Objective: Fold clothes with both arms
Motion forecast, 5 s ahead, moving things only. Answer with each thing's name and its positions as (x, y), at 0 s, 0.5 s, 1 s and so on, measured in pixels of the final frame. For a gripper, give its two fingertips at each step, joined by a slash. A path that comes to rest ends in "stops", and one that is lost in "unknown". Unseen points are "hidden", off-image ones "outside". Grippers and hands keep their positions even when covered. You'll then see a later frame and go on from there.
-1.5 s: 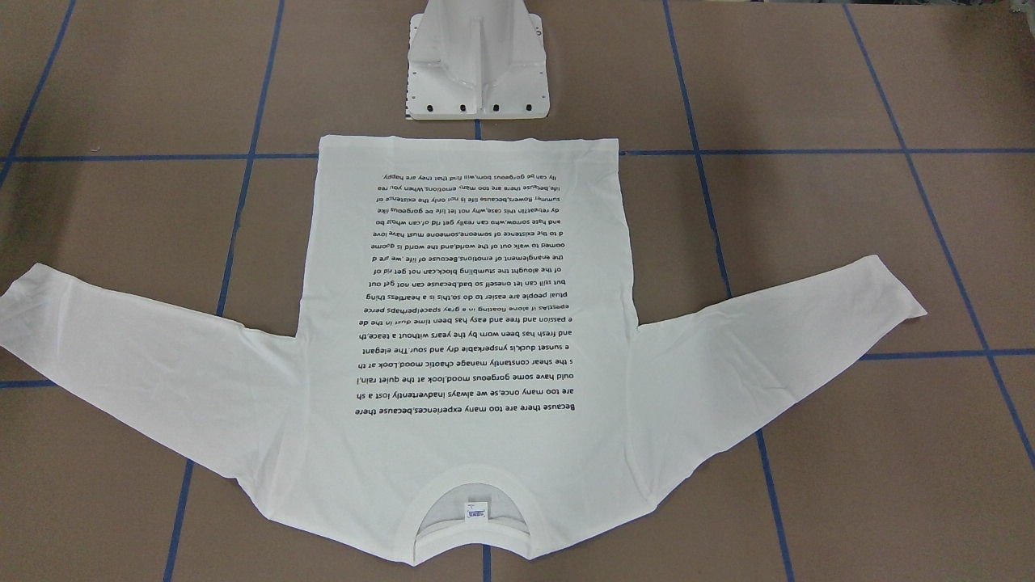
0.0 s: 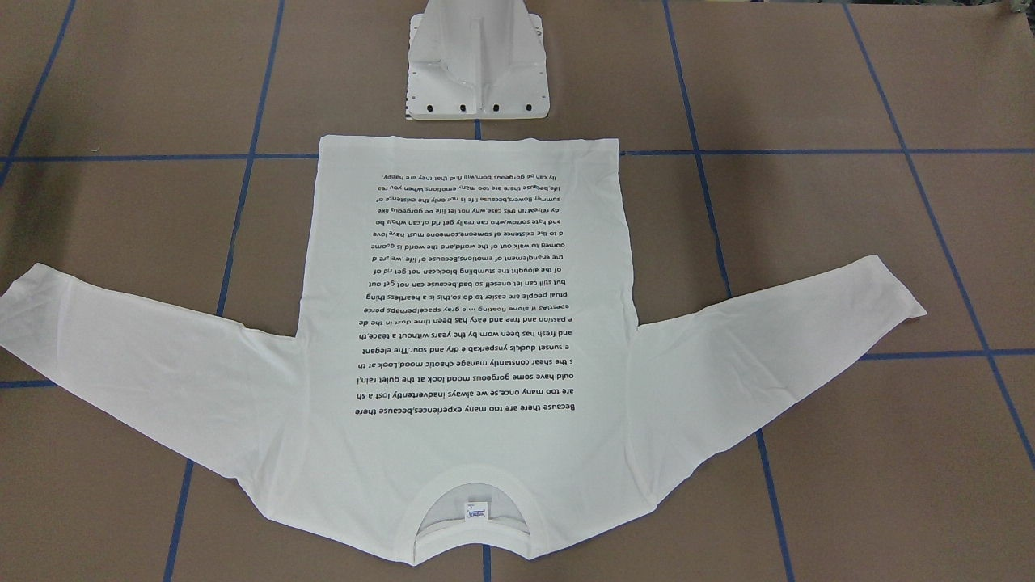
robot's right gripper: outside outside outside outside outside (4, 311)/outside (9, 311)/outside (8, 311)/outside outside (5, 314)/(4, 314) (48, 319)/(47, 318)

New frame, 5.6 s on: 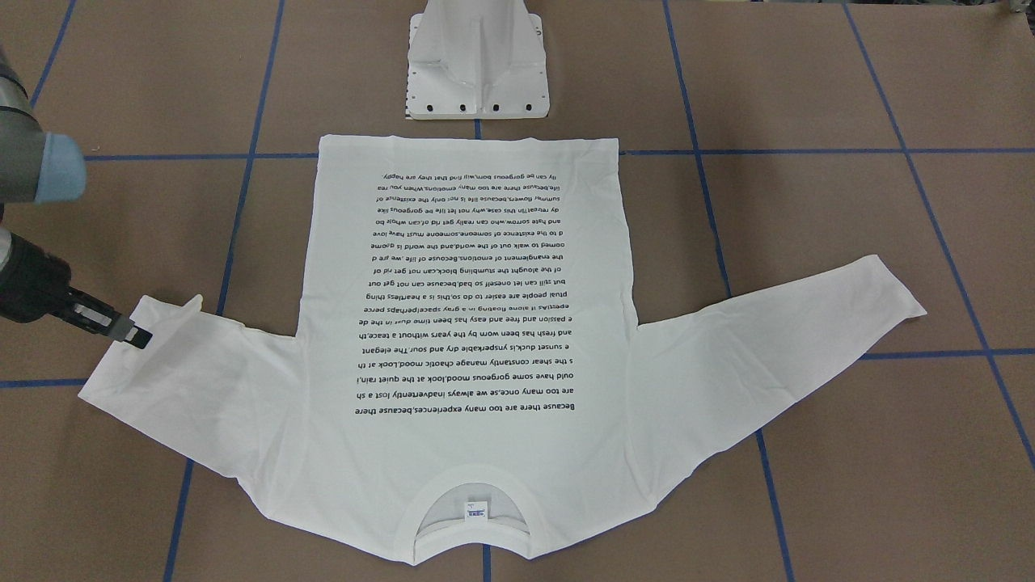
white long-sleeve shirt with printed text: (480, 354) (499, 355) (512, 355) stops
robot's left gripper: outside outside outside outside outside outside outside outside outside outside outside/(1016, 265)
robot's right gripper: (216, 355)/(215, 355) (402, 358)/(401, 357) (525, 336)/(523, 335) (564, 308)/(562, 307) (579, 294)/(577, 293) (601, 297)/(600, 296) (603, 302)/(602, 302) (607, 303)/(605, 303) (638, 305)/(604, 299) (649, 299)/(590, 289) (498, 312)/(439, 301)

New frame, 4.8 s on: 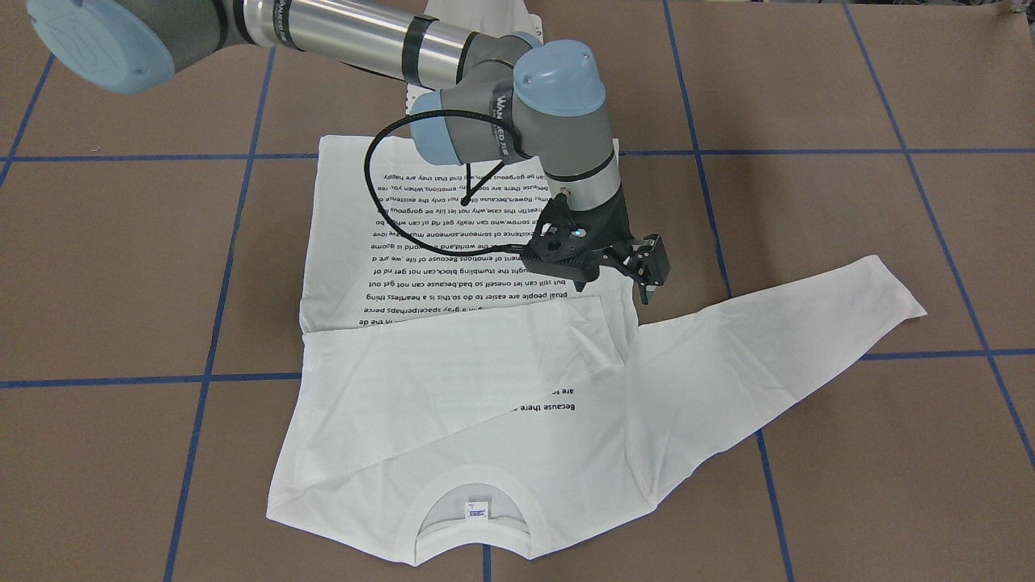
robot's left gripper: outside/(1031, 244) outside/(986, 290) (978, 309)/(928, 296) (949, 310)/(916, 300) (944, 316)/(915, 308) (935, 317)/(907, 309) (929, 315)/(903, 308) (927, 315)/(904, 308) (927, 314)/(904, 307) (926, 313)/(904, 307) (901, 300)/(900, 300)
robot's right gripper: (567, 310)/(506, 297) (429, 318)/(369, 309) (377, 323)/(318, 316) (356, 328)/(296, 320) (345, 329)/(286, 321) (342, 330)/(284, 321) (340, 330)/(282, 322) (338, 331)/(280, 322) (336, 331)/(277, 322) (331, 329)/(272, 320) (327, 331)/(269, 321)

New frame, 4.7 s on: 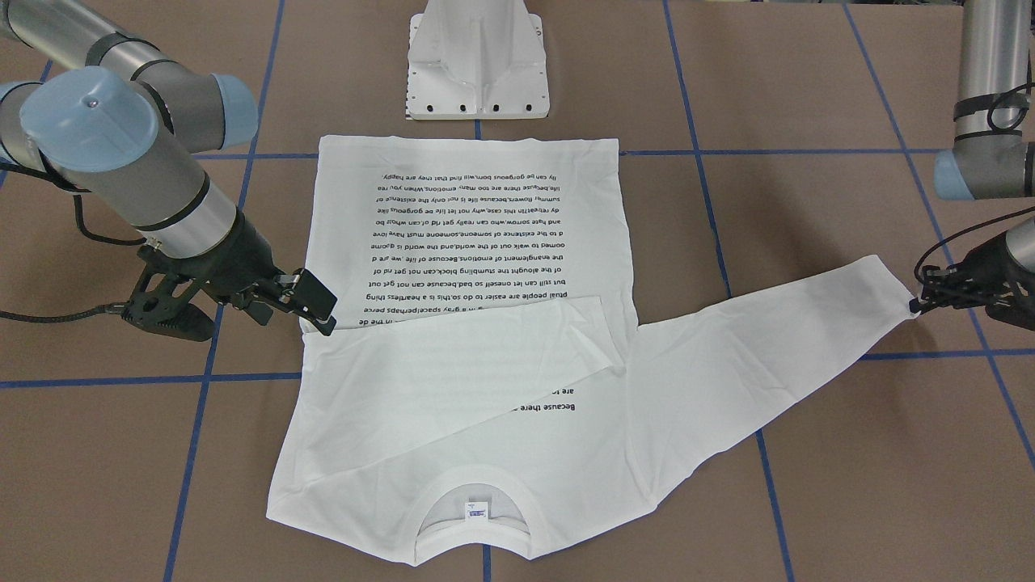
white long-sleeve shirt with printed text: (517, 354) (512, 355) (507, 355) (498, 356) (486, 356) (478, 355) (472, 354) stops
robot's left gripper: (917, 310)/(906, 307) (895, 294)/(894, 294) (854, 286)/(853, 286) (699, 315)/(698, 315) (524, 320)/(522, 320) (381, 324)/(380, 324) (342, 311)/(341, 310) (331, 305)/(329, 305) (325, 307)/(323, 307) (322, 305)/(320, 305) (309, 299)/(307, 299)
robot's right gripper: (330, 329)/(271, 320) (322, 333)/(264, 323) (295, 340)/(238, 327) (213, 359)/(160, 340) (120, 355)/(71, 334) (96, 353)/(48, 334) stops

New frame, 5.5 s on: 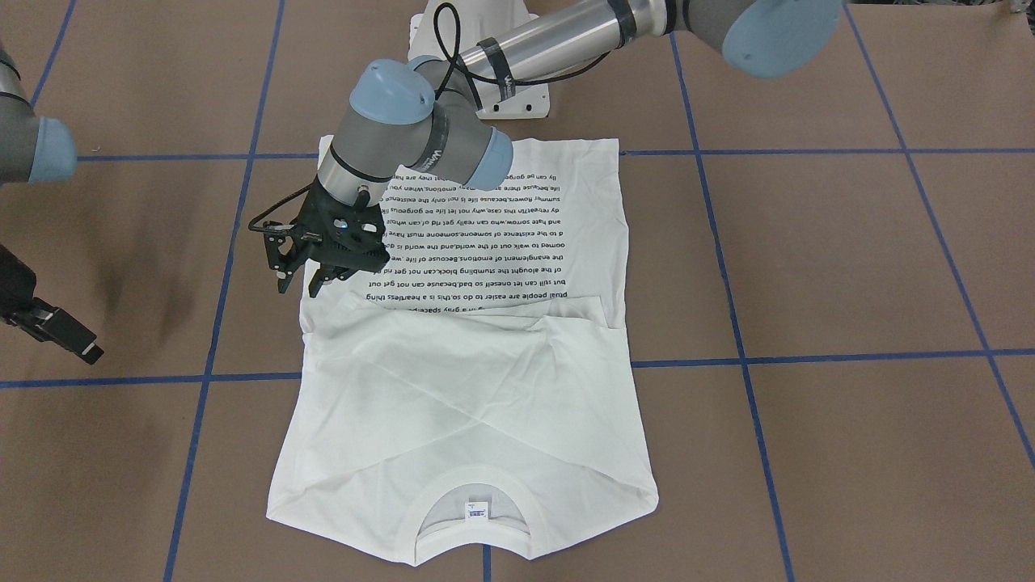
robot's left gripper: (307, 294)/(284, 291) (314, 279)/(254, 267) (420, 261)/(365, 244) (560, 287)/(509, 266) (648, 293)/(599, 274) (664, 295)/(616, 278) (665, 295)/(616, 278) (664, 295)/(616, 278) (661, 292)/(612, 275) (654, 285)/(608, 274) (638, 237)/(597, 232)
robot's right gripper: (96, 357)/(50, 337) (130, 350)/(86, 332) (239, 291)/(205, 275) (293, 232)/(260, 215) (339, 176)/(307, 158) (349, 148)/(320, 128) (346, 150)/(319, 131) (340, 152)/(320, 137) (333, 149)/(326, 144) (331, 142)/(329, 141) (325, 138)/(324, 137)

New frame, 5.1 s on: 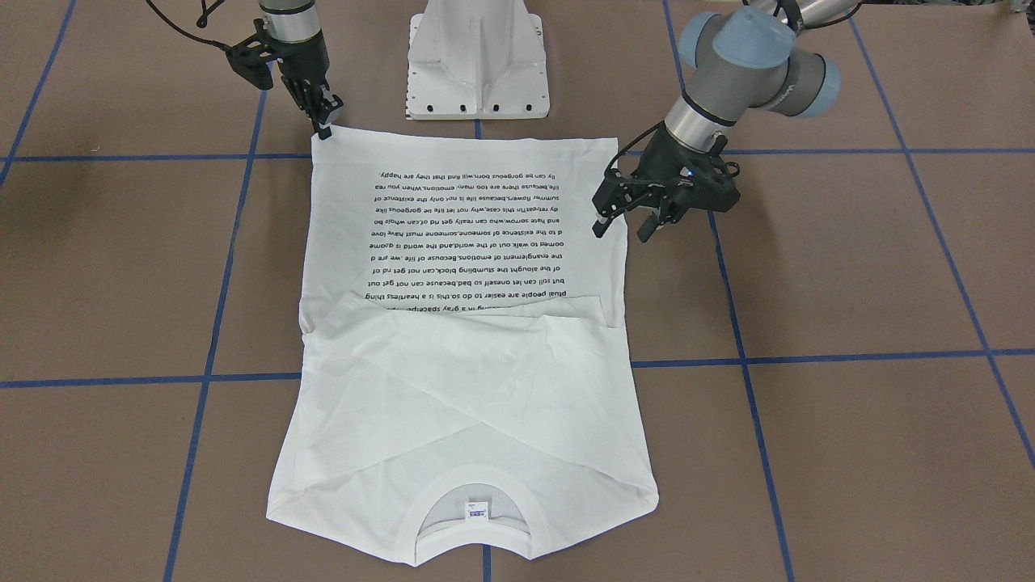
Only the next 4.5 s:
robot's left gripper: (639, 231)/(599, 227) (625, 184)/(588, 186) (616, 157)/(580, 163) (619, 148)/(585, 156) (623, 144)/(590, 151) (624, 143)/(594, 150) (620, 144)/(596, 149) (612, 145)/(603, 147) (605, 138)/(604, 139) (601, 114)/(600, 114)

